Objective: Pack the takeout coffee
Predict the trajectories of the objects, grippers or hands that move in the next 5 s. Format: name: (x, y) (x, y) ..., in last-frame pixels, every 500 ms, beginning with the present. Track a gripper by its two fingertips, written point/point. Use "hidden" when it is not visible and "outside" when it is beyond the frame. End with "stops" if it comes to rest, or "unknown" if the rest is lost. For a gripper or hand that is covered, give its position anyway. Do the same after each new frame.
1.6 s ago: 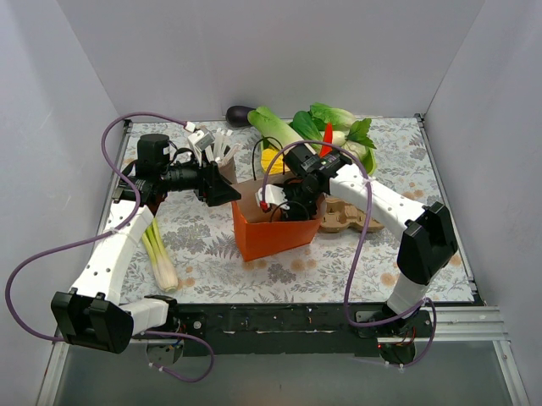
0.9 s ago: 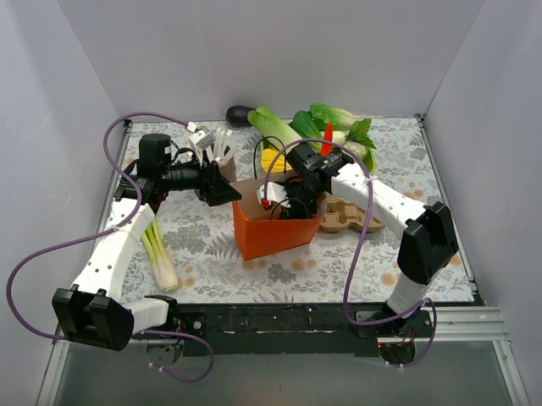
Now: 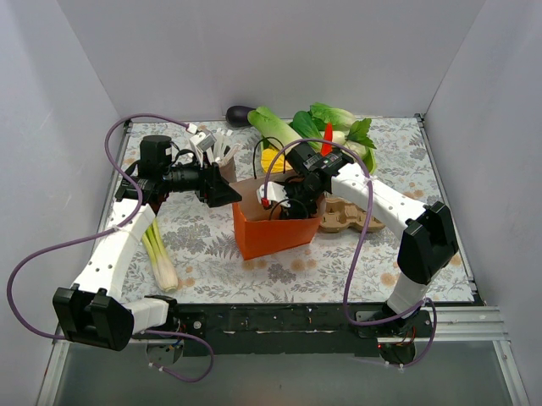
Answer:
robot's left gripper: (233, 187)/(242, 196) (233, 187)/(242, 197) (233, 188)/(242, 197) (233, 188)/(242, 198) (233, 188)/(242, 198) (234, 189)/(242, 198) (234, 189)/(242, 198) (228, 159)/(240, 170) (184, 134)/(206, 139) (178, 141)/(194, 141) (184, 148)/(193, 147)
robot's right gripper: (297, 229)/(291, 206) (295, 228)/(289, 205) (295, 228)/(288, 205) (295, 228)/(288, 205) (295, 227)/(288, 205) (294, 225)/(288, 199) (288, 218)/(282, 190) (279, 195)/(275, 163) (292, 160)/(301, 124) (332, 131)/(358, 107) (327, 137)/(352, 114)

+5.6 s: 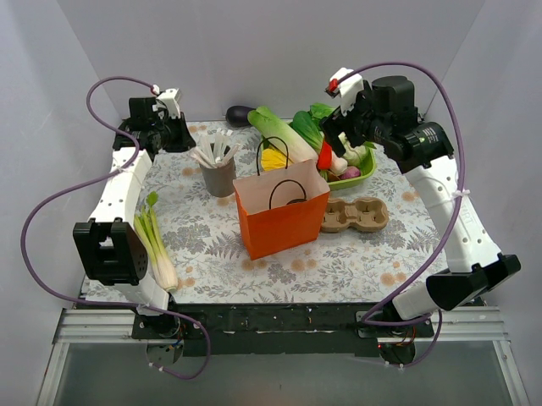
white wrapped straw: (210, 156) (207, 123) (213, 131) (219, 140) (223, 147) (229, 153) (236, 157) (245, 169) (253, 184) (258, 213) (258, 213)
white wrapped straw: (212, 156) (205, 138) (208, 144) (211, 150) (215, 159) (220, 163) (223, 165) (221, 207) (218, 242) stops
robot's left gripper: (194, 143)/(195, 143) (187, 104)/(189, 105) (185, 119)/(186, 120) (184, 124)/(186, 125) (186, 130)/(187, 131) (194, 135)/(195, 137) (203, 138)/(205, 141) (205, 135)/(212, 142) (195, 135)/(209, 147) (183, 181)/(200, 185) (200, 221)/(211, 222)
robot's right gripper: (326, 138)/(350, 115) (322, 139)/(346, 118) (329, 137)/(353, 118) (329, 139)/(352, 121) (295, 141)/(305, 114) (254, 164)/(254, 140) (245, 158)/(245, 158) (259, 156)/(259, 156) (262, 193)/(262, 186) (263, 175)/(264, 156) (277, 150)/(284, 130)

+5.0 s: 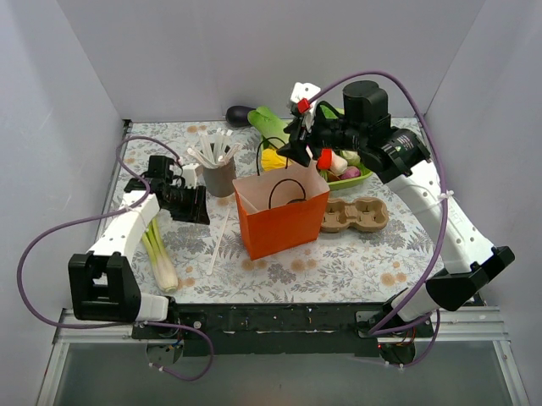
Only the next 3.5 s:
white wrapped straw: (218, 242) (218, 242) (215, 225) (208, 188) (210, 138) (214, 113) (216, 129) (218, 146)
robot's left gripper: (198, 221)/(209, 222) (218, 221)/(227, 223) (221, 223)/(223, 223) (217, 179)/(218, 180) (217, 107)/(219, 107) (210, 97)/(212, 97) (210, 129)/(224, 131) (182, 90)/(216, 96)
robot's right gripper: (276, 151)/(283, 131) (290, 137)/(302, 117) (297, 130)/(309, 110) (299, 124)/(312, 104) (301, 123)/(315, 104) (307, 127)/(321, 109) (304, 129)/(318, 112) (316, 110)/(343, 93)

